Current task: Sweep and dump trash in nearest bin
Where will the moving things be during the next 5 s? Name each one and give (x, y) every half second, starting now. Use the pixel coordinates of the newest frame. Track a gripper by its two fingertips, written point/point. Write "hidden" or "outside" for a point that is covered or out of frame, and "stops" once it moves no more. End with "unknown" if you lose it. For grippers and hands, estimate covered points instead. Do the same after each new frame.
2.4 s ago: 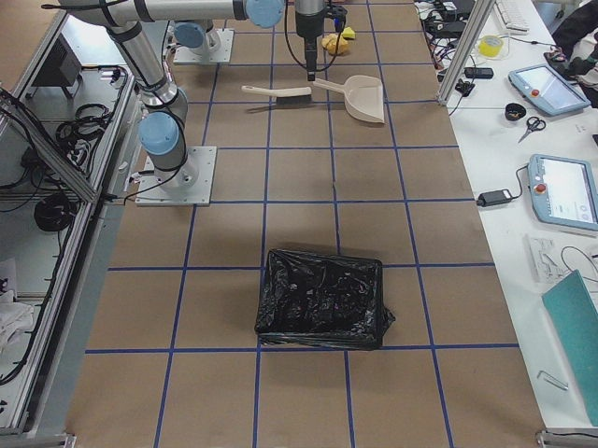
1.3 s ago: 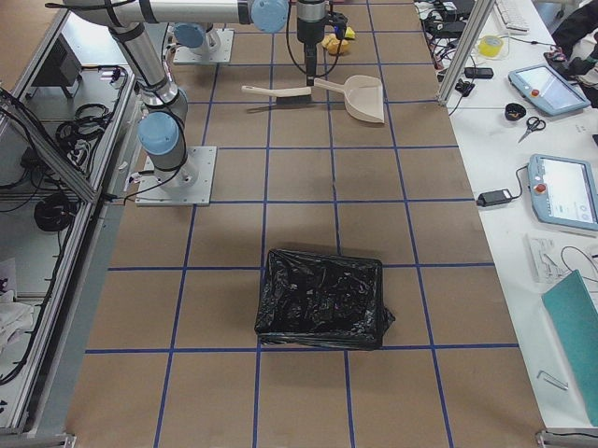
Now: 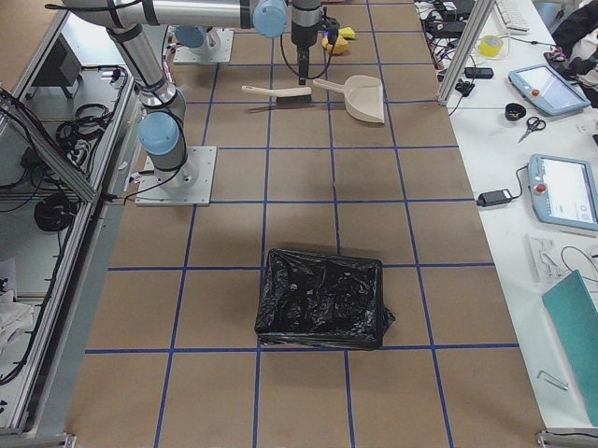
beige hand brush with dark bristles: (283, 93) (283, 93) (283, 93) (283, 93) (283, 93) (283, 93) (283, 93) (283, 93) (284, 93) (285, 91) (294, 80)
beige dustpan: (360, 96) (360, 96) (360, 96) (360, 96) (360, 96) (360, 96) (360, 96) (362, 95) (367, 93) (371, 87) (365, 55)
robot's left gripper: outside outside/(342, 3) (356, 11)/(357, 22) (359, 46)/(358, 58) (352, 70)/(348, 82) (340, 76)/(334, 88) (331, 81)/(325, 91) (328, 83)/(323, 92) (326, 86)/(323, 90) (340, 68)/(337, 72) (357, 19)/(353, 22)
robot's right gripper: (301, 67)/(302, 84) (293, 63)/(292, 80) (277, 66)/(277, 80) (269, 69)/(270, 81) (264, 82)/(265, 93) (262, 86)/(263, 97) (260, 89)/(261, 97) (260, 90)/(260, 96) (258, 92)/(258, 97) (259, 92)/(260, 95) (263, 87)/(263, 91)

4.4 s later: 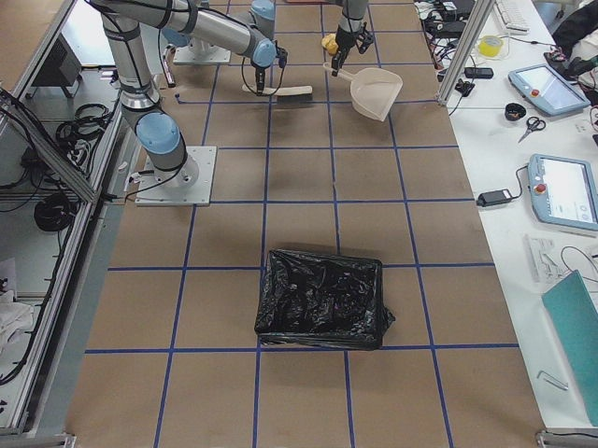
beige hand brush with dark bristles: (284, 92) (293, 81) (302, 70) (312, 59) (328, 52) (335, 48) (333, 47) (332, 46) (331, 42) (330, 37) (330, 33)
beige dustpan: (372, 91) (366, 59) (360, 27) (354, 3) (347, 7) (343, 11) (342, 14) (341, 17) stops
orange bread-like lump: (335, 44) (335, 44) (335, 44) (335, 44) (335, 44) (335, 43) (335, 42) (335, 41) (336, 37) (337, 32) (339, 27)
robot's left gripper: (337, 72)/(334, 76) (357, 24)/(353, 28) outside outside outside outside outside outside stops
robot's right gripper: (259, 92)/(259, 96) (262, 88)/(262, 92) (270, 72)/(270, 75) (288, 58)/(288, 61) (306, 50)/(307, 54) (315, 42)/(315, 46) (316, 41)/(315, 44) (310, 40)/(310, 44) (305, 41)/(305, 44) (306, 35)/(306, 39) (308, 24)/(307, 29)

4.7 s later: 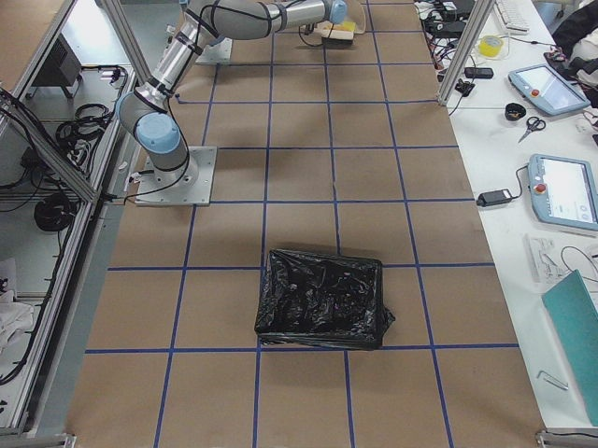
beige hand brush with dark bristles: (330, 35) (330, 31) (331, 27) (333, 19) (337, 7) (344, 4) (355, 9) (339, 32) (320, 58) (304, 77) (291, 87)
orange bread-like lump: (338, 30) (340, 25) (342, 20) (343, 18) (342, 18) (341, 16) (340, 12) hidden hidden hidden hidden
robot's right gripper: (307, 30)/(307, 34) (309, 19)/(308, 24) (310, 14)/(309, 20) (307, 8)/(306, 13) outside/(307, 5) outside (326, 2)/(325, 6) (320, 41)/(319, 44) (301, 66)/(300, 70) (273, 71)/(273, 74) (264, 84)/(264, 87)

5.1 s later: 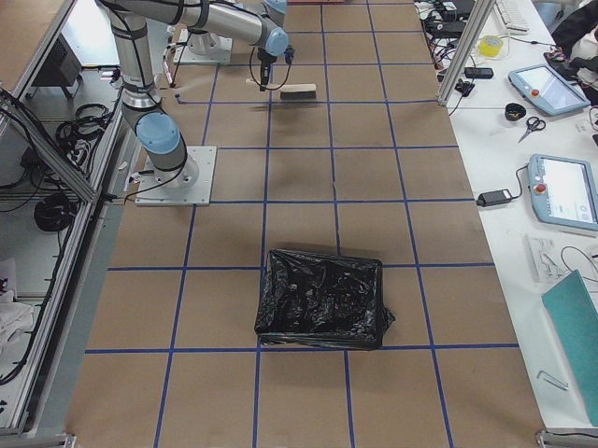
beige dustpan: hidden hidden hidden hidden hidden hidden hidden hidden hidden (379, 28) (364, 57)
robot's left gripper: outside outside outside outside outside outside outside outside outside (339, 21)/(337, 26) (326, 46)/(325, 50)
robot's right gripper: (262, 87)/(262, 91) (261, 90)/(261, 93) (261, 90)/(260, 94) (259, 92)/(259, 96) (259, 87)/(259, 98) (266, 74)/(266, 86) (282, 46)/(283, 58) (300, 31)/(305, 45) (315, 29)/(320, 46) (325, 48)/(330, 65) (328, 58)/(333, 74)

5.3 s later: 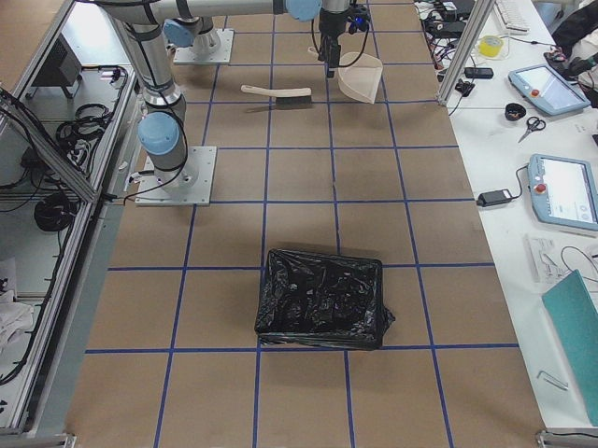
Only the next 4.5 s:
beige dustpan: (356, 74) (353, 86) (350, 95) stops
robot's left gripper: (321, 58)/(319, 62) (317, 72)/(316, 76) (317, 80)/(317, 84) (318, 80)/(317, 84) (317, 82)/(317, 86) (317, 83)/(316, 87) (319, 72)/(319, 83) (328, 56)/(329, 67) (335, 17)/(336, 29) outside
robot's right gripper: (325, 61)/(330, 77) (323, 56)/(327, 72) (323, 48)/(327, 65) stops

